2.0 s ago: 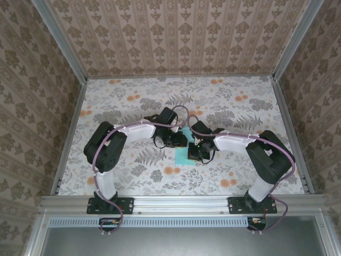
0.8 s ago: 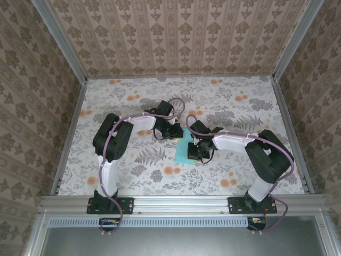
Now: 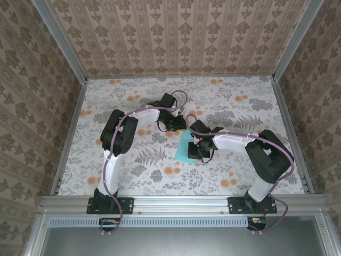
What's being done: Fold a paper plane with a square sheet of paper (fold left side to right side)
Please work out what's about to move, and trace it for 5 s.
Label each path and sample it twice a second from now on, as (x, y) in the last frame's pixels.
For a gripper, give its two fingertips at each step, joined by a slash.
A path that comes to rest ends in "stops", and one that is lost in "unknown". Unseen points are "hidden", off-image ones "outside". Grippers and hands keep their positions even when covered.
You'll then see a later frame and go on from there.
robot's left gripper: (185, 128)/(187, 127) (181, 121)/(183, 120) (174, 119)/(176, 118) (187, 130)/(189, 129) (186, 134)/(188, 134) (186, 134)/(188, 134) (179, 127)/(185, 126) (184, 141)/(194, 148) (191, 143)/(202, 153) (194, 148)/(204, 161) (194, 148)/(199, 155)
robot's right gripper: (190, 157)/(190, 157) (193, 157)/(194, 157) (194, 153)/(198, 153) (203, 138)/(210, 141) (200, 146)/(206, 149) (195, 147)/(200, 150) (193, 138)/(198, 141) (191, 133)/(192, 133) stops

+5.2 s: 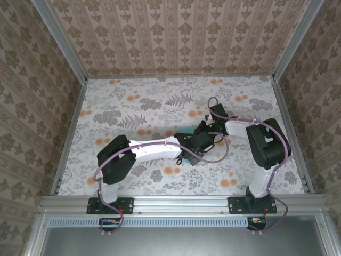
robot's left gripper: (195, 150)/(198, 153) (195, 150)/(195, 150) (191, 149)/(191, 149) (189, 147)/(189, 147) (186, 147)/(186, 147) (184, 143)/(184, 143) stops
robot's right gripper: (192, 136)/(192, 136) (191, 131)/(194, 133) (201, 124)/(207, 127) (197, 152)/(197, 152) (193, 157)/(194, 157) stops

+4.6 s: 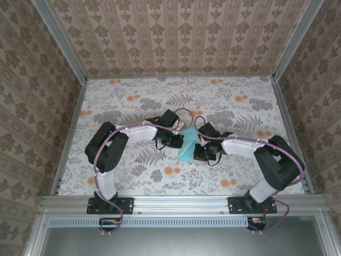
robot's right gripper: (194, 158)/(194, 158) (194, 158)/(194, 158) (194, 158)/(194, 158) (194, 158)/(194, 158) (194, 158)/(194, 158) (194, 158)/(194, 158) (194, 158)/(194, 158) (194, 158)/(194, 158) (190, 148)/(190, 148) (185, 143)/(185, 143) (187, 147)/(187, 147)

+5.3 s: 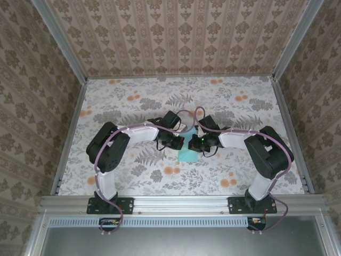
robot's left gripper: (182, 145)/(182, 145) (181, 139)/(183, 140) (186, 153)/(188, 153) (184, 158)/(186, 158) stops
robot's right gripper: (188, 148)/(188, 148) (188, 148)/(189, 148) (189, 148)/(189, 148) (189, 148)/(189, 148) (189, 148)/(189, 148) (188, 148)/(189, 148) (184, 151)/(184, 151) (185, 153)/(185, 153) (186, 153)/(186, 153) (191, 151)/(191, 151) (198, 147)/(198, 147)

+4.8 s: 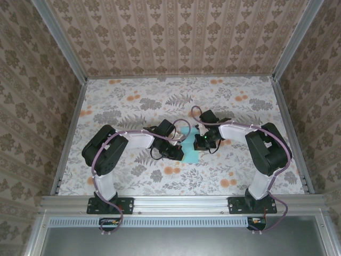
robot's left gripper: (184, 158)/(184, 158) (184, 158)/(184, 158) (184, 158)/(184, 158) (184, 158)/(184, 158) (184, 158)/(184, 158) (184, 157)/(185, 157) (188, 155)/(188, 155) (186, 157)/(187, 157) (184, 159)/(184, 159) (181, 160)/(181, 160) (175, 156)/(177, 157)
robot's right gripper: (195, 148)/(195, 148) (203, 143)/(203, 143) (193, 148)/(194, 148) (198, 147)/(198, 147) (193, 145)/(193, 145) (193, 148)/(193, 148) (193, 148)/(193, 148) (194, 148)/(194, 148) (194, 148)/(194, 148) (194, 148)/(194, 148) (194, 146)/(196, 146)

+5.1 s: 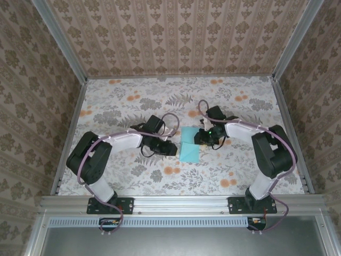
turquoise sheet of paper: (190, 145) (190, 145) (190, 144) (190, 140) (189, 128) (187, 117) (178, 106) (169, 94) (169, 95) (175, 105) (166, 128)
robot's left gripper: (174, 152)/(178, 153) (181, 143)/(187, 143) (184, 142)/(185, 143) (182, 143)/(183, 143) (176, 141)/(182, 141) (152, 115)/(162, 111) (158, 101)/(163, 100) (164, 97)/(166, 97) (165, 96)/(165, 96) (170, 105)/(170, 105) (165, 127)/(165, 127)
robot's right gripper: (195, 142)/(199, 143) (199, 137)/(209, 139) (196, 138)/(205, 142) (189, 142)/(196, 145) (190, 140)/(190, 140) (192, 113)/(192, 113) (182, 96)/(182, 96) (175, 98)/(175, 98) (175, 98)/(176, 98) (192, 98)/(197, 98) (220, 111)/(240, 114)

